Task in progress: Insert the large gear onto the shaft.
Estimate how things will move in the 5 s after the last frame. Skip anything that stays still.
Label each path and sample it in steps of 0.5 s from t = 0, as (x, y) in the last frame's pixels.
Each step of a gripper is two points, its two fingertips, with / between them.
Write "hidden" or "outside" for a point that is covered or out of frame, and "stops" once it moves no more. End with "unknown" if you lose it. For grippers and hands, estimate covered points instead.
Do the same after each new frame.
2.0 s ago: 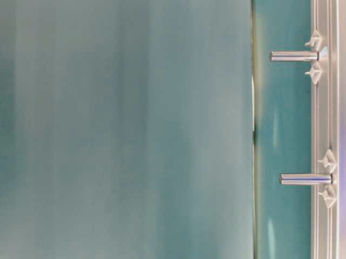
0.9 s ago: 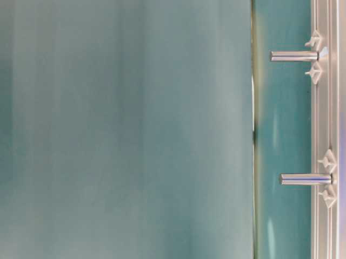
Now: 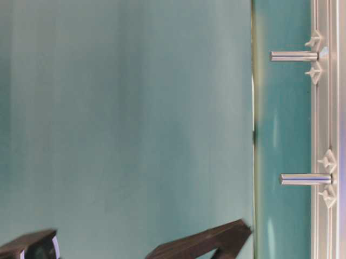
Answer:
robot's left gripper: (225, 228)/(225, 229) (309, 214)/(310, 215) outside outside outside (342, 183)/outside outside outside outside outside outside

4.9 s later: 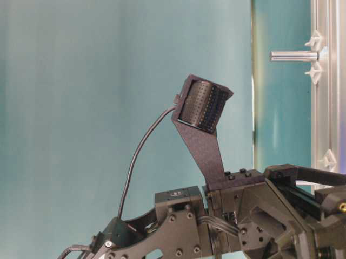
large blue gear: hidden hidden hidden hidden hidden (345, 181) (293, 152) (236, 120) (218, 83) (228, 67) (247, 61)
robot's left gripper: outside outside outside outside outside (325, 167)/outside (257, 135)/(285, 148) (201, 111)/(215, 120) (180, 83)/(191, 86) (202, 55)/(217, 54) (227, 51)/(246, 48)

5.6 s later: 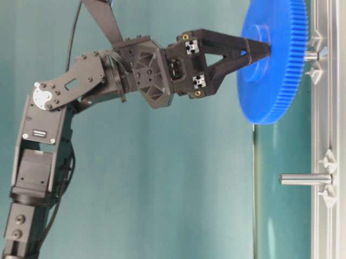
large blue gear: (273, 52) (273, 55) (273, 55) (274, 55) (275, 55) (275, 55) (309, 56) stops
robot's left gripper: (240, 49)/(261, 45) (242, 55)/(263, 50) (243, 55)/(263, 51) (240, 53)/(260, 48) (238, 57)/(261, 50) (232, 58)/(254, 50) (202, 46)/(218, 37) (202, 47)/(217, 36) (187, 46)/(200, 34) (176, 39)/(186, 25) (165, 47)/(172, 31)

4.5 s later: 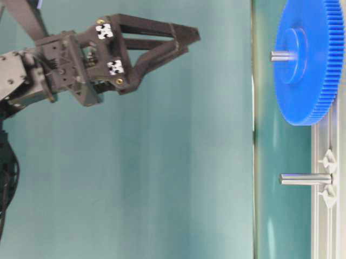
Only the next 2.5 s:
robot's left gripper: (176, 39)/(186, 25) (165, 47)/(172, 31) (169, 51)/(176, 35) (168, 49)/(174, 32) stops

